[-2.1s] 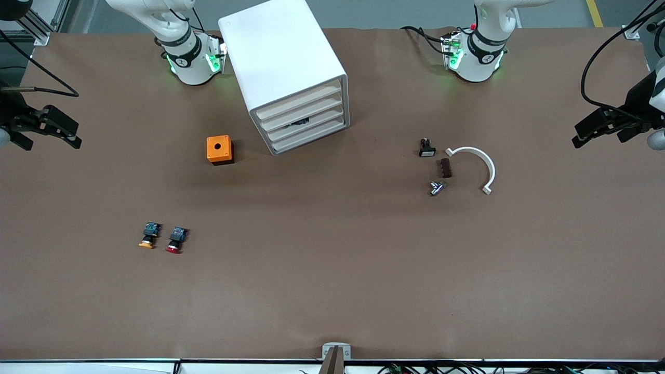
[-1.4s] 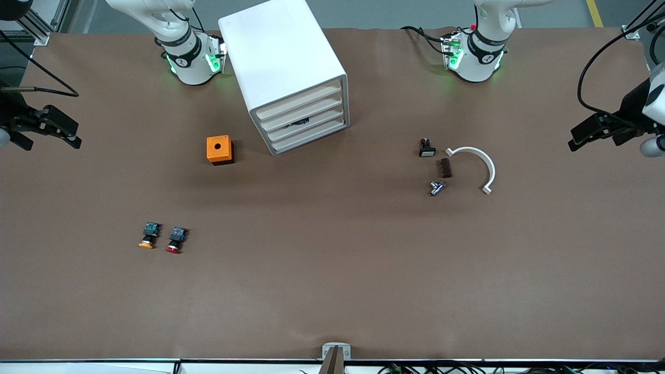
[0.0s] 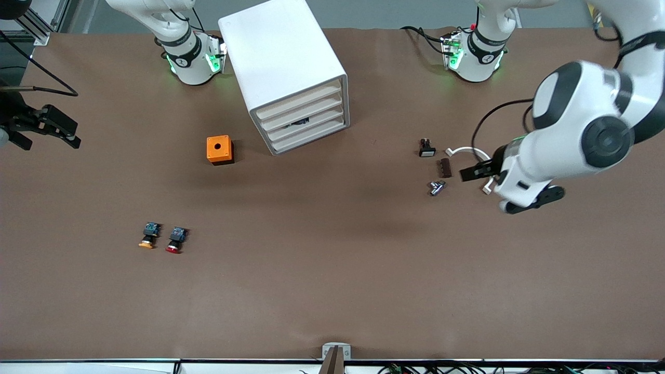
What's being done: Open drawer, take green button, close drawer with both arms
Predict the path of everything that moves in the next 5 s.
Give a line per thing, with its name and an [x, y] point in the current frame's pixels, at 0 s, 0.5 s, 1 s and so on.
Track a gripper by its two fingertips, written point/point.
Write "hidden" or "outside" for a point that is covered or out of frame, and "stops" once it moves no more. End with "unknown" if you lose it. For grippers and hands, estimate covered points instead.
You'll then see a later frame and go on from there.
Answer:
white drawer: [293, 104] [293, 104] [293, 104] [293, 104] [293, 104] [293, 104] [293, 104] [293, 104] [293, 104] [296, 110] [300, 118]
green push button: [298, 122] [298, 122] [298, 122] [298, 122] [298, 122] [298, 122] [298, 122] [298, 122] [298, 122] [299, 127] [302, 135]
robot's left gripper: [462, 175]/[495, 164] [412, 182]/[437, 164] [371, 182]/[391, 159] [355, 180]/[363, 155] [344, 163]/[344, 142] [337, 143]/[336, 129] [330, 129]/[330, 116] [328, 115]/[328, 107] [328, 112]/[328, 108] [331, 118]/[331, 114] [334, 139]/[334, 136]
robot's right gripper: [32, 146]/[77, 145] [32, 146]/[77, 145] [32, 146]/[77, 145] [32, 146]/[77, 145] [32, 146]/[77, 145] [32, 146]/[77, 145] [32, 146]/[77, 145] [32, 146]/[77, 145] [32, 146]/[77, 145] [30, 146]/[75, 144] [53, 160]/[96, 157]

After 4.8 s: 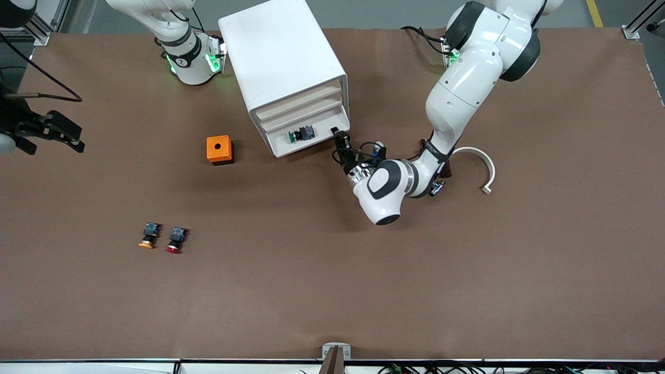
white drawer: [299, 117] [301, 120] [302, 122] [305, 127] [307, 132] [310, 137] [312, 141] [313, 144] stops
green push button: [301, 134] [302, 136] [303, 138] [307, 143] [310, 148] [314, 154] [315, 158] [316, 161] [317, 165] [313, 166] [309, 167]
robot's left gripper: [333, 131]/[332, 127] [337, 150]/[337, 146] [336, 153]/[335, 143] [327, 139]/[326, 134] [330, 142]/[329, 139] [338, 153]/[337, 151] [344, 163]/[344, 161] [347, 173]/[347, 160] [358, 191]/[365, 167] [370, 208]/[385, 185] [358, 226]/[377, 205]
robot's right gripper: [36, 150]/[81, 149] [78, 170]/[117, 168] [122, 176]/[154, 186] [156, 164]/[183, 182] [191, 154]/[215, 175] [229, 149]/[249, 173] [275, 143]/[292, 167] [302, 144]/[316, 168] [311, 146]/[324, 169] [317, 151]/[326, 165] [318, 155]/[324, 164]

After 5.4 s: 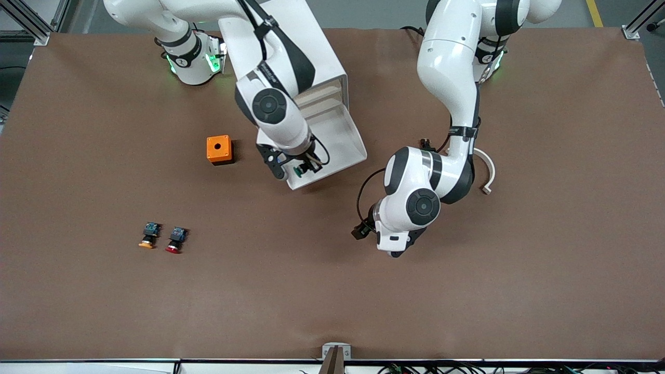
white drawer: [315, 148] [315, 148] [315, 148] [311, 141] [308, 135] [303, 125] [297, 112] [293, 104] stops
green push button: [306, 167] [261, 189] [210, 221] [207, 228] [204, 236] stops
robot's left gripper: [357, 229]/[377, 210] [347, 223]/[369, 206] [334, 209]/[358, 195] [319, 189]/[344, 178] [312, 175]/[337, 166] [303, 159]/[327, 149] [296, 148]/[319, 136] [294, 142]/[315, 128] [294, 142]/[315, 128] [309, 167]/[332, 152] [361, 169]/[392, 160]
robot's right gripper: [309, 156]/[316, 166] [264, 176]/[273, 184] [210, 208]/[221, 212] [199, 226]/[210, 227] [200, 229]/[212, 230] [195, 231]/[207, 233] [181, 237]/[207, 240] [142, 235]/[171, 237] [102, 204]/[138, 205] [73, 171]/[113, 171] [53, 151]/[96, 151]

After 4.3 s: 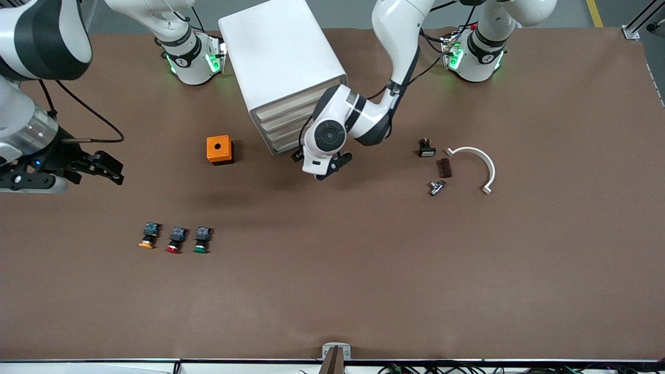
robot's left gripper: [299, 153]/[320, 138] [334, 171]/[362, 159] [406, 160]/[442, 155] [468, 158]/[507, 155] [518, 154]/[559, 152] [525, 161]/[565, 160] [530, 159]/[572, 158] [567, 146]/[610, 143] [560, 153]/[602, 151] stops
robot's right gripper: [81, 181]/[120, 182] [59, 155]/[101, 154] [38, 145]/[82, 146] [29, 144]/[74, 145] stops

